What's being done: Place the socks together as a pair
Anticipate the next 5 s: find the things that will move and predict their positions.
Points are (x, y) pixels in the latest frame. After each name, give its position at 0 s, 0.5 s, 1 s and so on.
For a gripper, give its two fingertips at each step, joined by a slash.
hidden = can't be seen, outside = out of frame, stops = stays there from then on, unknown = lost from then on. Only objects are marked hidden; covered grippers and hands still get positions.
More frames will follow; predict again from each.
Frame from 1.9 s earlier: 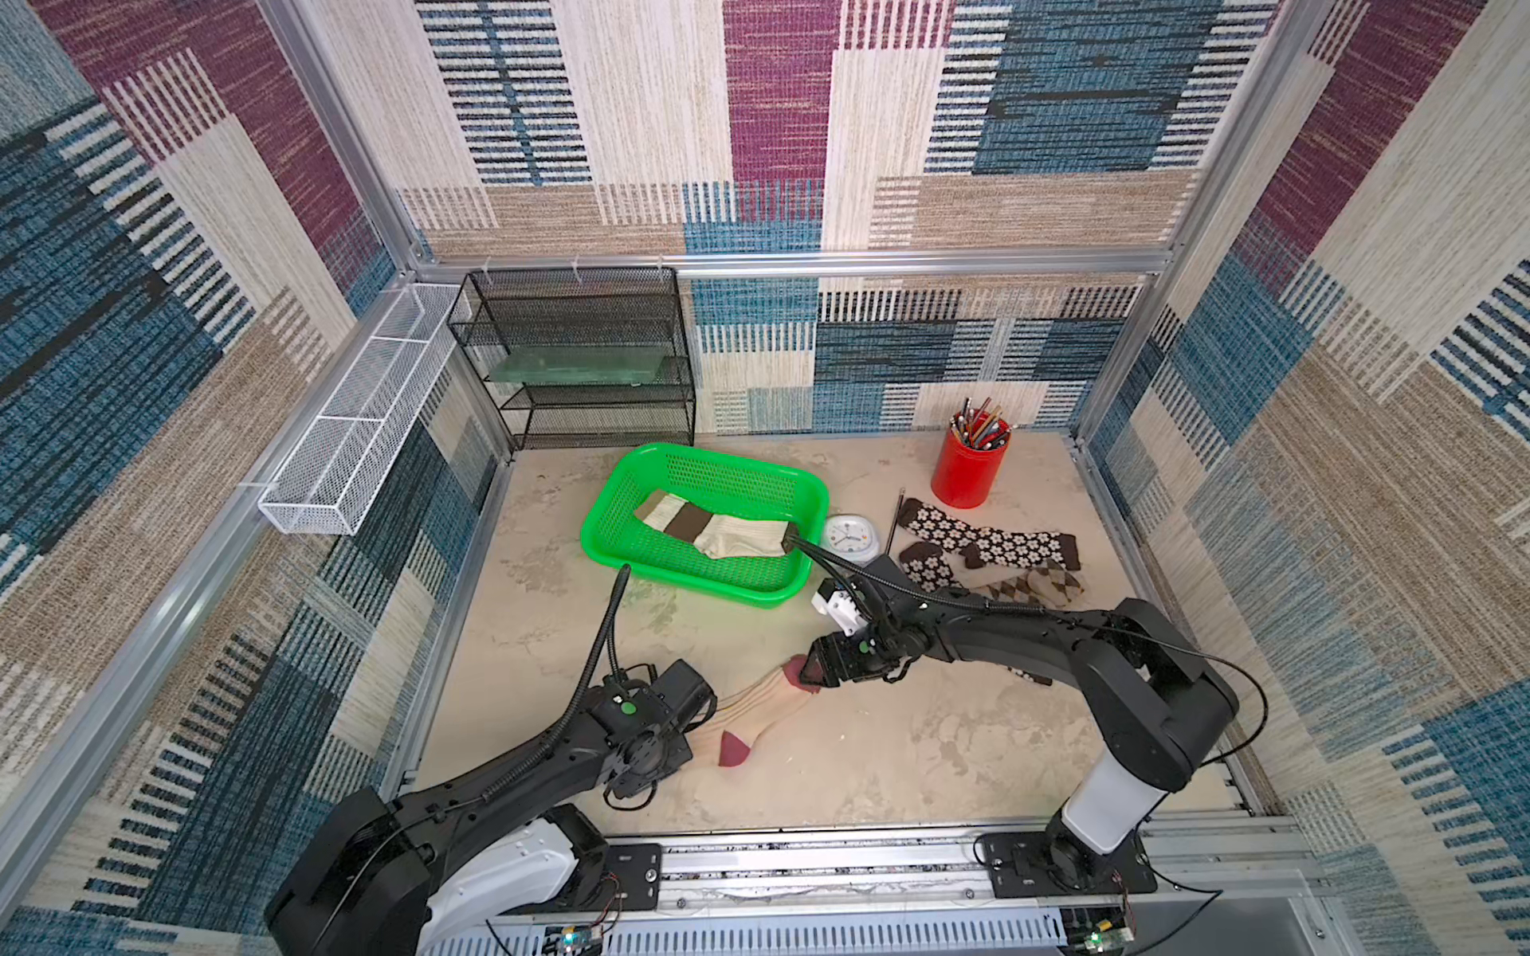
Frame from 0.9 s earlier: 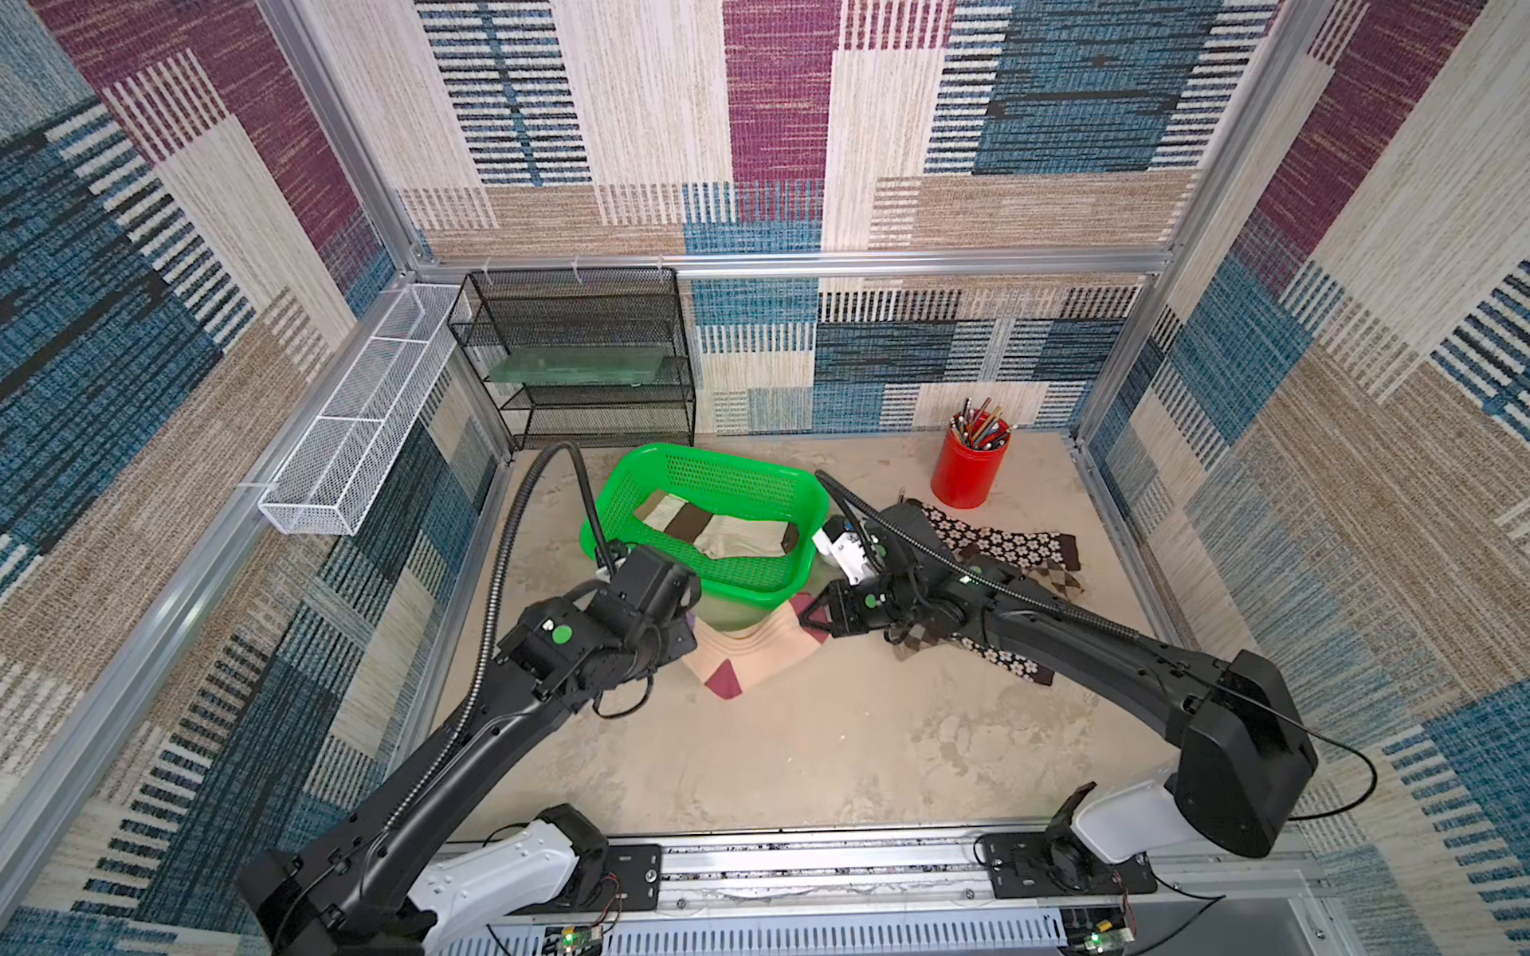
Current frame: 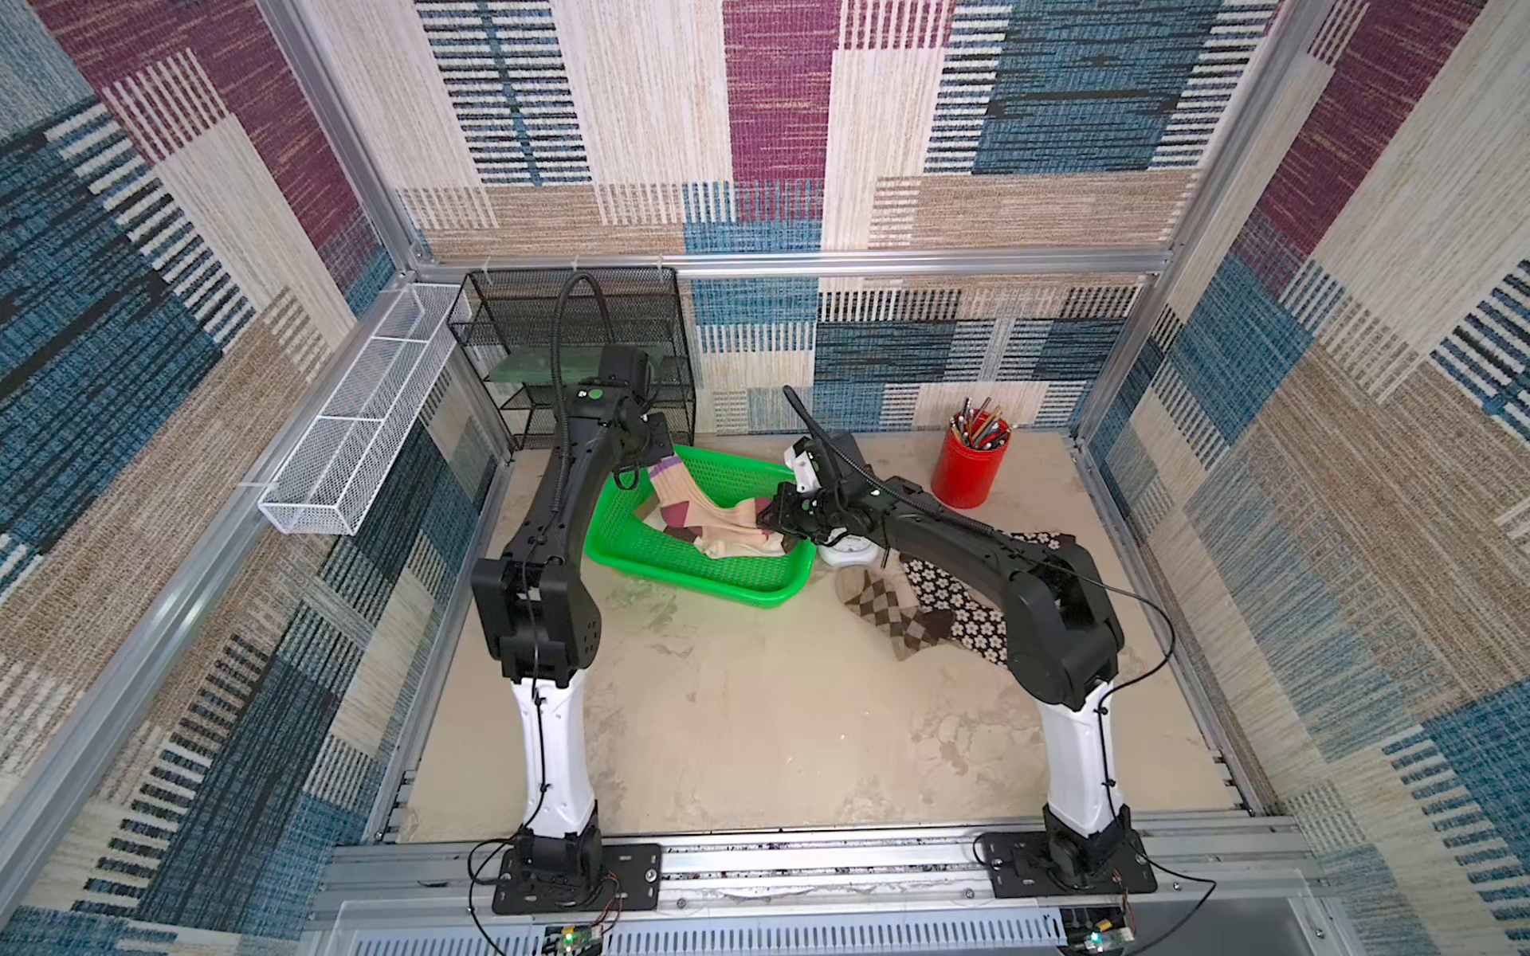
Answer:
brown argyle sock: (904, 612) (904, 612) (904, 612) (904, 612) (904, 612) (904, 612) (904, 612) (911, 593) (842, 579) (772, 604) (768, 684)
robot's left gripper: (648, 455)/(654, 453) (648, 482)/(661, 479) (620, 457)/(673, 445) (695, 432)/(757, 432) (653, 588)/(723, 587) (611, 687)/(678, 668) (610, 702)/(675, 682) (609, 703)/(673, 683) (614, 681)/(677, 661) (571, 683)/(638, 658) (567, 683)/(634, 660)
robot's right gripper: (759, 517)/(762, 518) (761, 517)/(764, 518) (757, 505)/(791, 517) (890, 550)/(926, 568) (864, 588)/(901, 597) (830, 581)/(864, 582) (842, 592)/(865, 593) (869, 542)/(871, 542) (849, 500)/(850, 500) (752, 571)/(753, 571) (826, 661)/(828, 661)

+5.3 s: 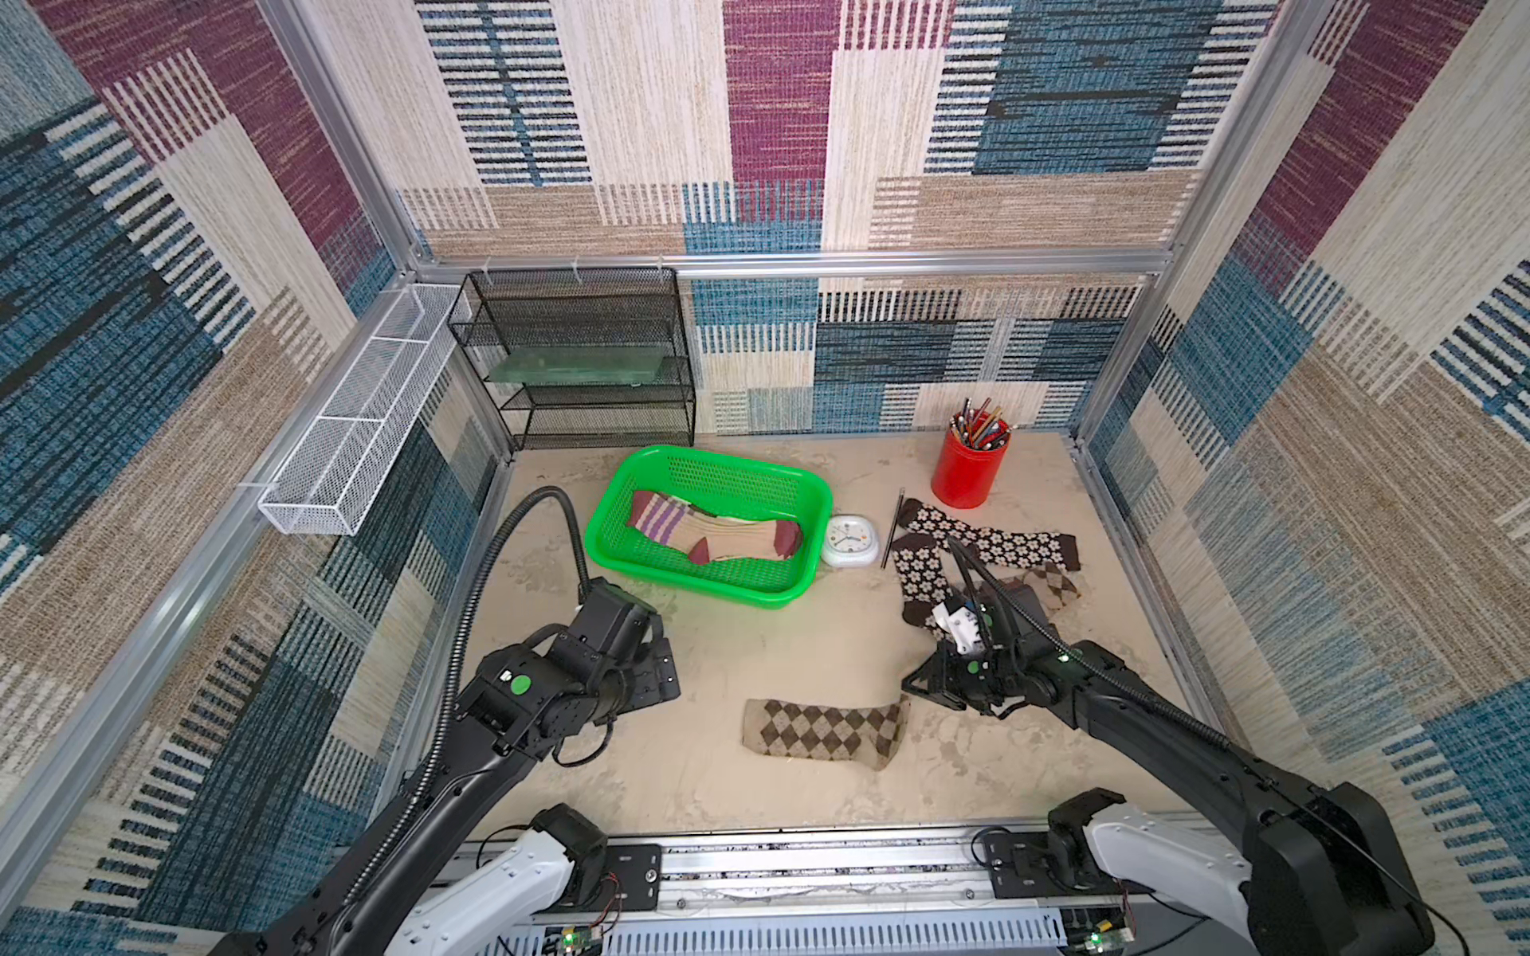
brown argyle sock: (1016, 593) (1016, 593) (1016, 593) (1021, 593) (1037, 595) (1037, 595) (1036, 592) (1011, 565) (953, 586) (877, 666) (815, 741)
robot's left gripper: (607, 685)/(671, 667) (691, 691)/(750, 680) (778, 710)/(809, 704) (777, 720)/(797, 714) (735, 726)/(758, 719) (740, 694)/(780, 684) (723, 700)/(763, 690) (709, 710)/(748, 700) (701, 708)/(740, 697) (680, 716)/(719, 705) (692, 719)/(735, 706)
robot's right gripper: (902, 686)/(904, 687) (941, 641)/(971, 656) (991, 579)/(1024, 596) (995, 588)/(1022, 601) (1005, 579)/(1031, 593) (978, 573)/(1003, 585) (975, 586)/(988, 590) (993, 537)/(995, 538) (954, 555)/(956, 555) (839, 696)/(841, 696) (787, 699)/(821, 703)

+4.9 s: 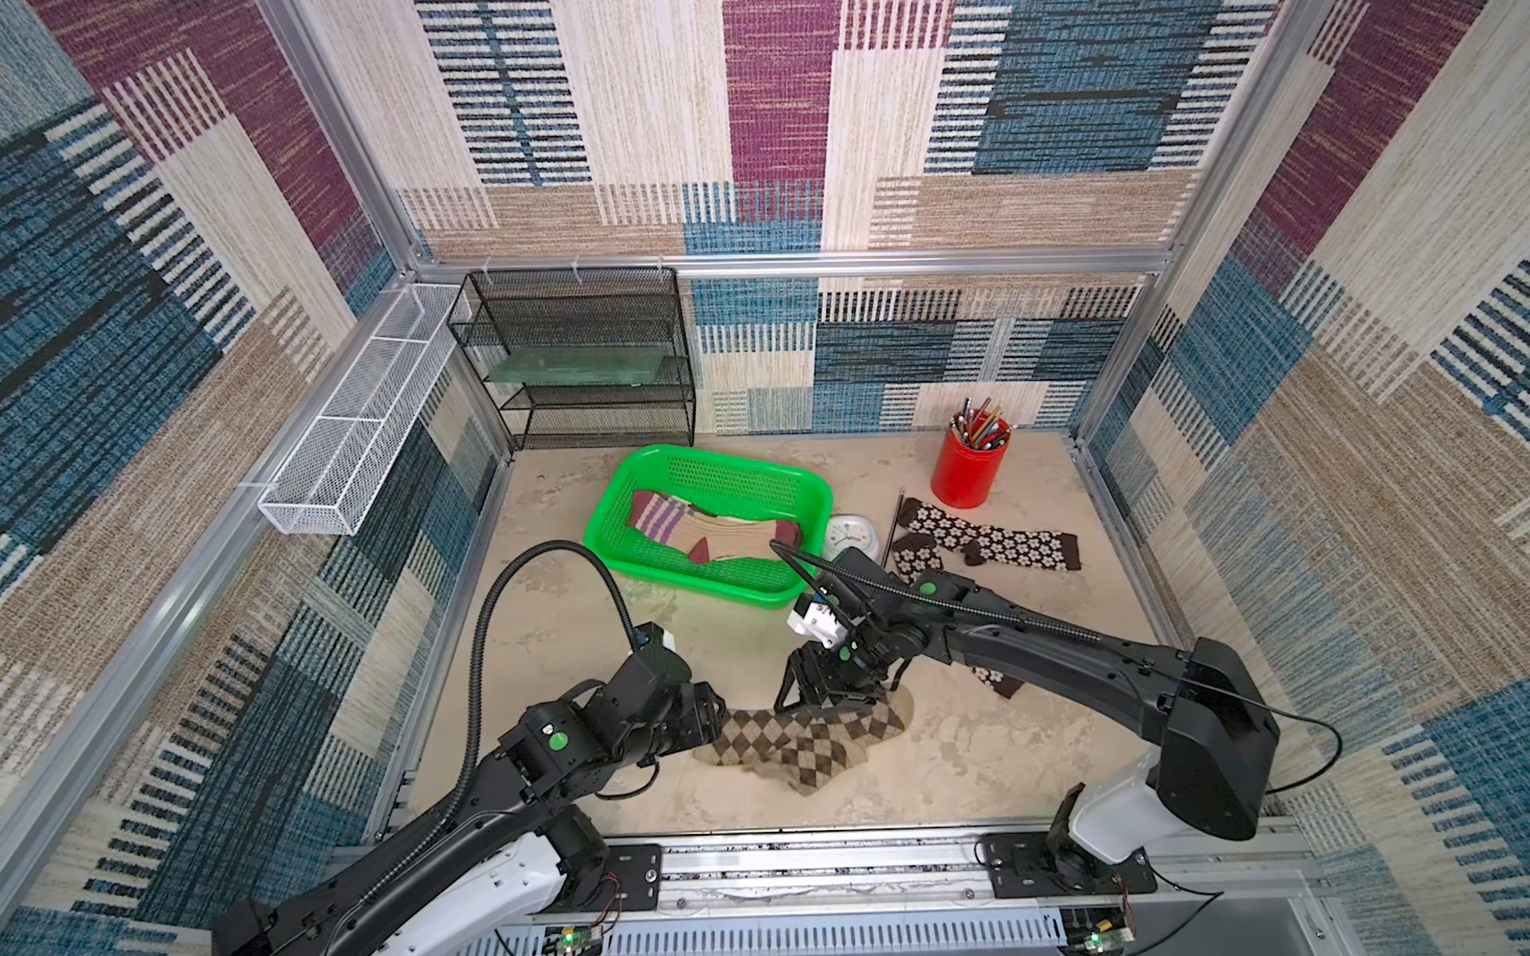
robot's left gripper: (683, 718)/(725, 706) (721, 772)/(765, 756) (730, 813)/(767, 798) (766, 799)/(773, 796) (758, 783)/(763, 780) (748, 756)/(752, 754) (706, 726)/(709, 724) (714, 732)/(718, 731) (705, 718)/(733, 709) (666, 737)/(717, 718) (672, 744)/(717, 727)
robot's right gripper: (778, 710)/(812, 712) (870, 663)/(903, 670) (877, 647)/(907, 652) (872, 658)/(898, 661) (862, 666)/(873, 668) (872, 641)/(874, 641) (886, 677)/(887, 677) (886, 700)/(891, 701) (887, 704)/(902, 706) (876, 695)/(908, 699) (873, 713)/(905, 714)

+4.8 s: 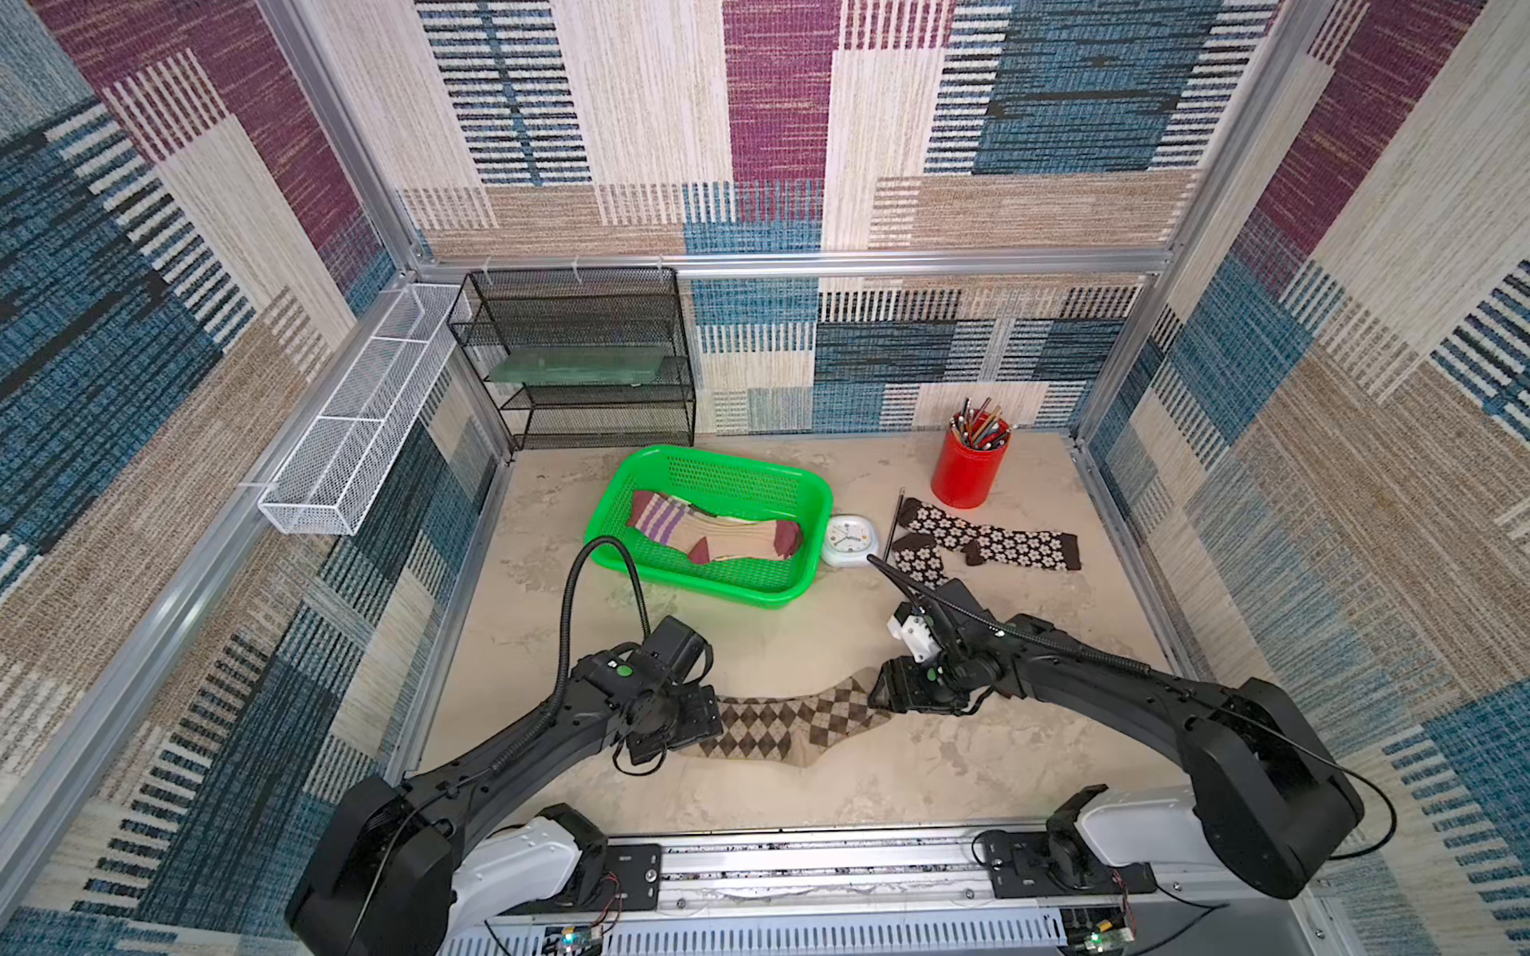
brown argyle sock: (796, 722) (798, 718) (787, 671) (741, 584) (704, 529) stops
brown argyle sock: (796, 722) (798, 718) (787, 673) (741, 586) (704, 529) stops
robot's left gripper: (666, 744)/(717, 726) (686, 739)/(710, 731) (709, 685)/(713, 684) (657, 545)/(661, 543) (634, 477)/(637, 476) (647, 494)/(655, 491) (613, 463)/(665, 446) (651, 504)/(712, 494) (670, 616)/(734, 609) (672, 631)/(734, 622) (672, 639)/(732, 631)
robot's right gripper: (870, 704)/(902, 705) (871, 703)/(885, 704) (879, 675)/(881, 675) (806, 567)/(808, 567) (756, 522)/(758, 523) (767, 533)/(772, 534) (799, 506)/(828, 513) (973, 601)/(1006, 618) (1003, 647)/(1033, 666) (1000, 669)/(1028, 688) (1010, 649)/(1012, 650)

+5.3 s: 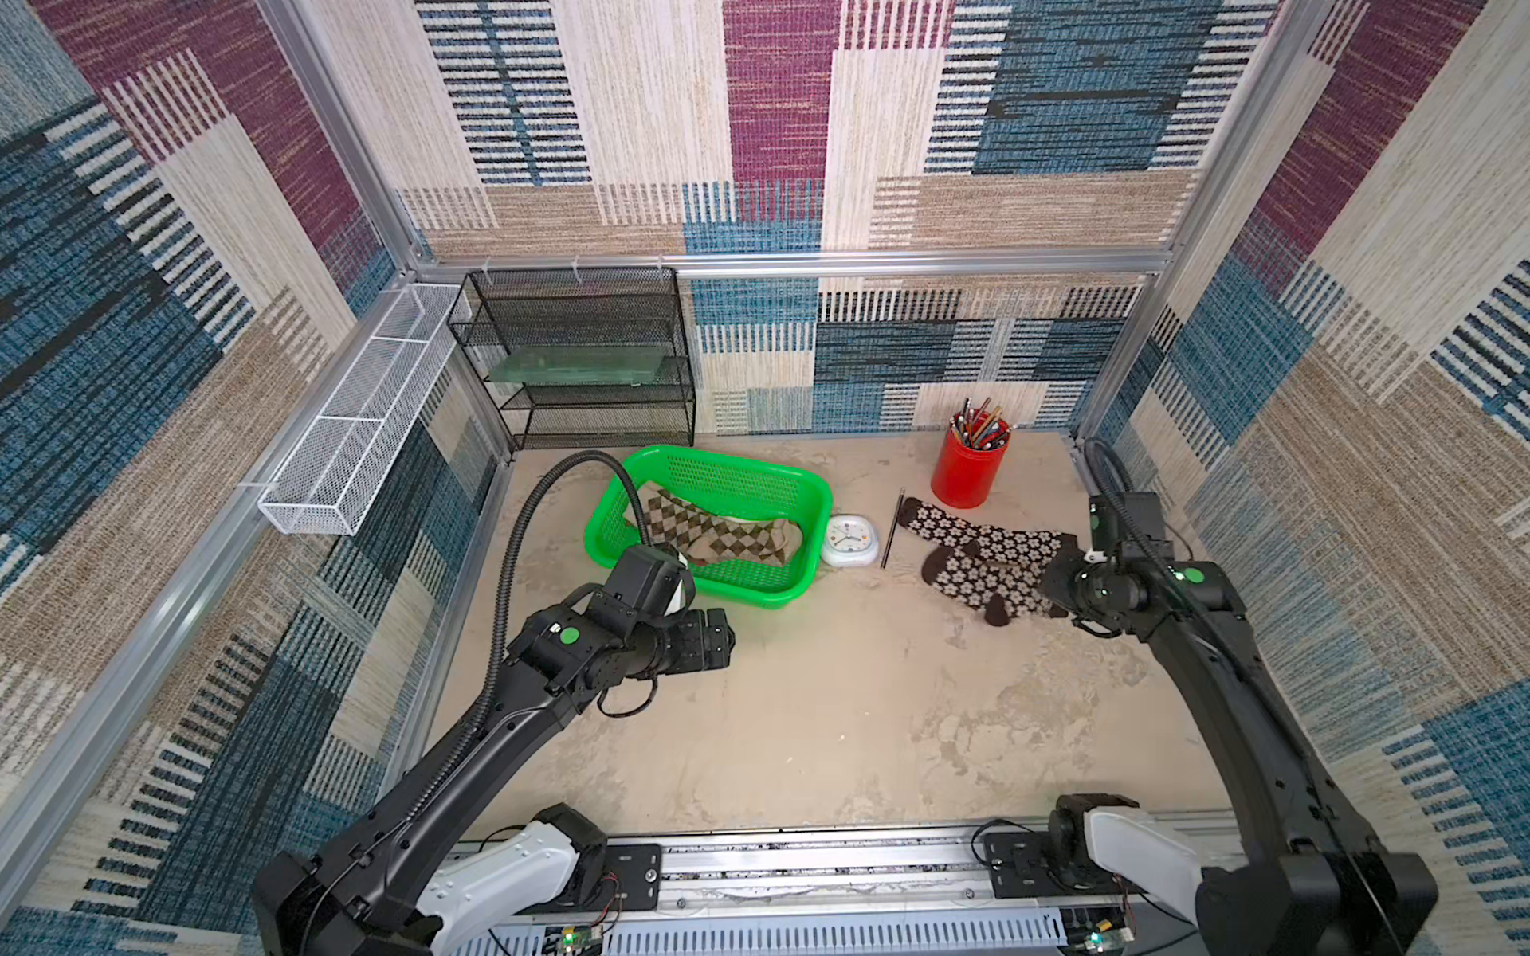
dark brown floral sock: (992, 583) (930, 631) (869, 680) (849, 688) (859, 680) (864, 672) (812, 678) (798, 684) stops
dark brown floral sock: (987, 540) (987, 540) (987, 540) (987, 540) (987, 540) (987, 540) (987, 540) (986, 540) (985, 540) (994, 582) (969, 651)
robot's left gripper: (676, 647)/(734, 639) (686, 652)/(742, 645) (669, 690)/(724, 681) (677, 698)/(732, 688) (789, 724)/(818, 718) (797, 702)/(819, 694) (738, 707)/(761, 701) (693, 712)/(718, 707) (688, 688)/(713, 682) (690, 671)/(714, 666) (681, 697)/(704, 692)
robot's right gripper: (1059, 586)/(1061, 587) (949, 621)/(952, 621) (813, 692)/(816, 692) (843, 632)/(879, 639) (994, 540)/(1033, 562) (1073, 522)/(1110, 547) (1071, 543)/(1100, 559) (1068, 552)/(1082, 559) (1065, 537)/(1068, 538) (1094, 477)/(1097, 478) (918, 636)/(921, 636)

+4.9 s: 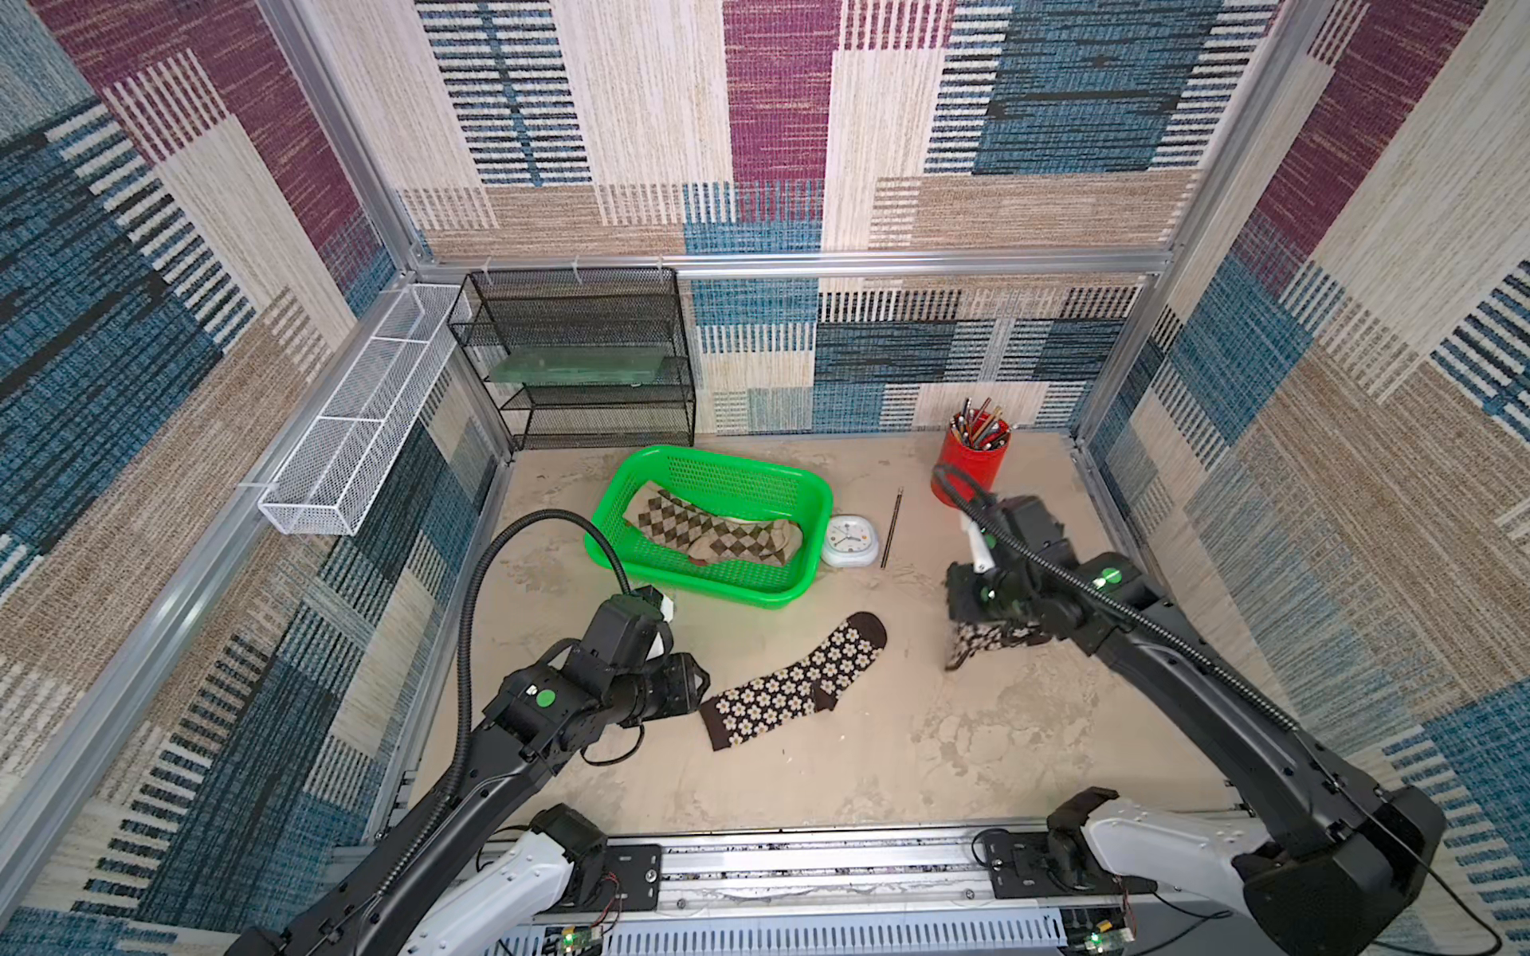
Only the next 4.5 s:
dark brown floral sock: (994, 633) (899, 700) (863, 662) (947, 595) (983, 578) (940, 605) (899, 602) (845, 636) stops
robot's left gripper: (686, 684)/(710, 680) (681, 716)/(705, 711) (685, 719)/(709, 714) (702, 703)/(725, 698) (711, 705)/(734, 701) (711, 708)/(735, 705) (712, 712)/(736, 710) (712, 712)/(735, 710) (726, 708)/(770, 708) (745, 668)/(788, 665)
robot's right gripper: (955, 588)/(958, 588) (837, 672)/(839, 672) (862, 601)/(864, 601) (977, 543)/(981, 543) (993, 528)/(999, 527) (963, 556)/(969, 555) (891, 554)/(897, 551) (816, 586)/(823, 580) (879, 599)/(902, 596) (908, 580)/(944, 583)

